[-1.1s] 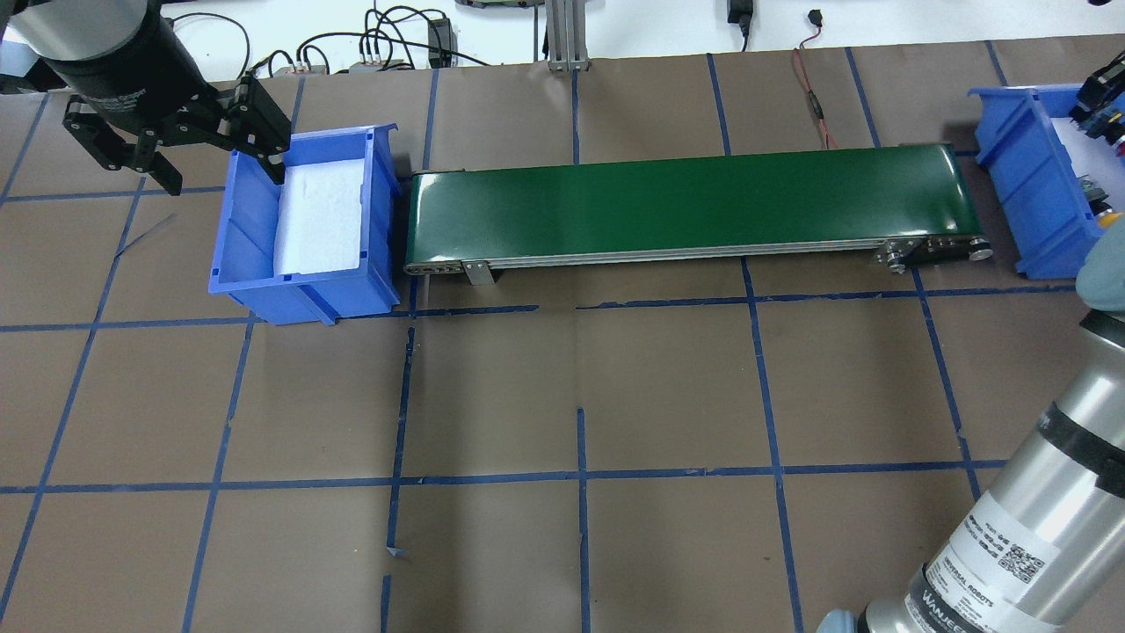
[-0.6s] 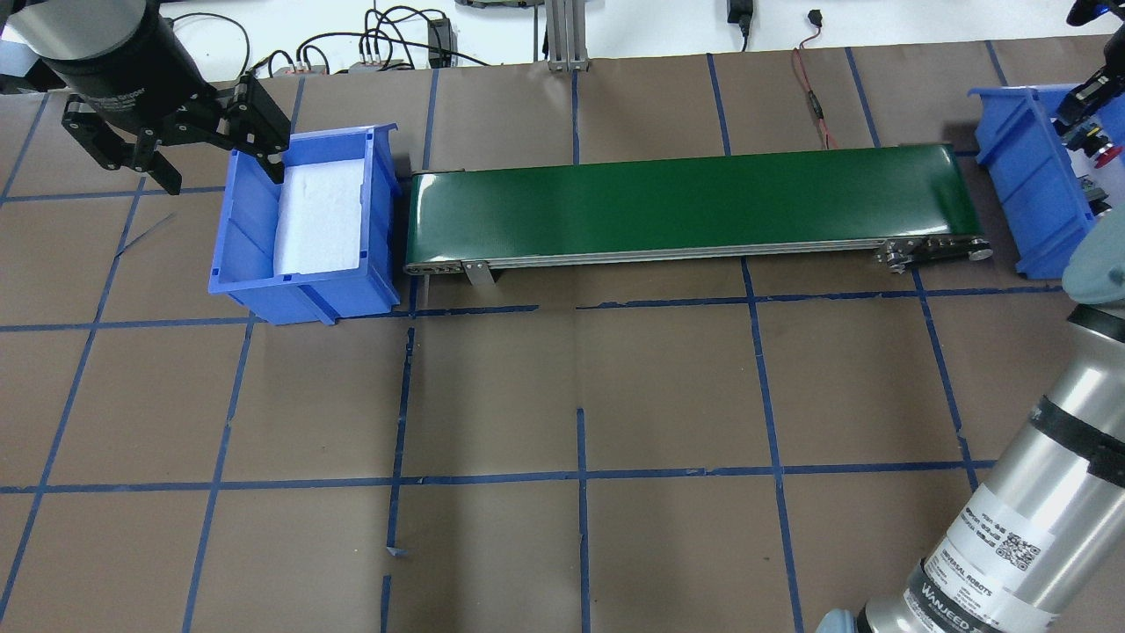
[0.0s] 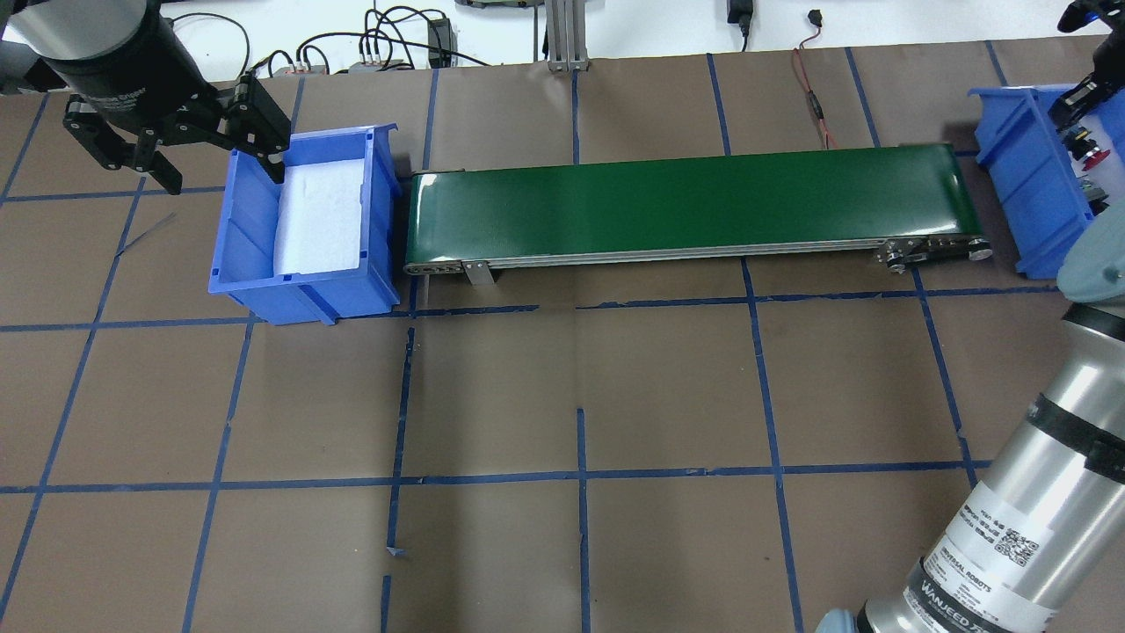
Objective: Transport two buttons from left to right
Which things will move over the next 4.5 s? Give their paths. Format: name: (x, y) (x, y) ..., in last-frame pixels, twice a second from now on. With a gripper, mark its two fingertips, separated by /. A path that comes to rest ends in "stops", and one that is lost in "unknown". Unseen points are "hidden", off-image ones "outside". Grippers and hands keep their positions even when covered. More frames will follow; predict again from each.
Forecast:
robot's right gripper: (1050, 133)/(1066, 124) (1047, 133)/(1069, 121) (1060, 116)/(1094, 98) (1076, 72)/(1119, 49) (951, 29)/(1002, 7) (809, 35)/(873, 21) (780, 107)/(858, 104) (800, 148)/(886, 144) (797, 163)/(884, 159) (800, 171)/(888, 166)

